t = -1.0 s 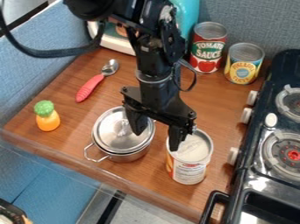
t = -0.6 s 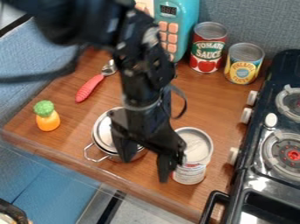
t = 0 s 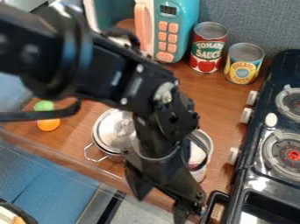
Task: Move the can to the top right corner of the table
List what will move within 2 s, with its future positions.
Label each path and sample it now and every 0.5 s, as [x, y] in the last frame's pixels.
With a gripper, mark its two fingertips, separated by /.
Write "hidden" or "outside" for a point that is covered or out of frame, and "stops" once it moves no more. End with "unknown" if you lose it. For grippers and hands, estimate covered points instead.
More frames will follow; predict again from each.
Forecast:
white and orange can: [189, 156] [189, 156] [197, 145] [195, 112] [194, 92]
black robot gripper: [140, 200]/[179, 222] [151, 183]/[188, 202] [166, 160]/[202, 175] [169, 126]/[203, 135] [169, 107]/[200, 115]

